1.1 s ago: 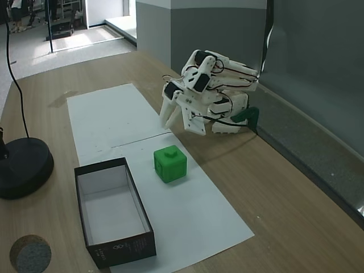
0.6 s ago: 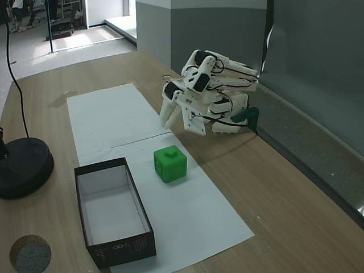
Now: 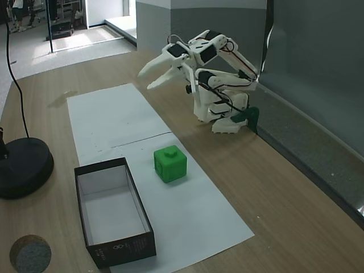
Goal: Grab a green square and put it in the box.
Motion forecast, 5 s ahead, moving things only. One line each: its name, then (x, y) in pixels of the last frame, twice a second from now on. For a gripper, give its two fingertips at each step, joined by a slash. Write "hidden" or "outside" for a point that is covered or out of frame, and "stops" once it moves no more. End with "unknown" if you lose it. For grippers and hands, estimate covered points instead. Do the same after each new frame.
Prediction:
green cube: (170, 164) (170, 164) (170, 164) (170, 164) (171, 163) (167, 153) (163, 141) (134, 141) (116, 191) (115, 216) (114, 216)
gripper: (146, 88)/(139, 76) (162, 105)/(148, 103) (178, 124)/(154, 142) (180, 145)/(159, 166) (179, 149)/(161, 166) (176, 150)/(167, 158) (170, 135)/(162, 140) (132, 122)/(123, 119) (110, 166)/(98, 168) (105, 154)/(82, 156) (133, 30)/(133, 30)

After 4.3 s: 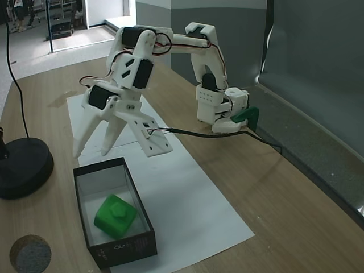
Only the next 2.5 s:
gripper: (101, 156)/(75, 157) (122, 93)/(122, 93) (159, 24)/(159, 24) (146, 72)/(146, 72) (146, 118)/(146, 118) (164, 128)/(164, 128)

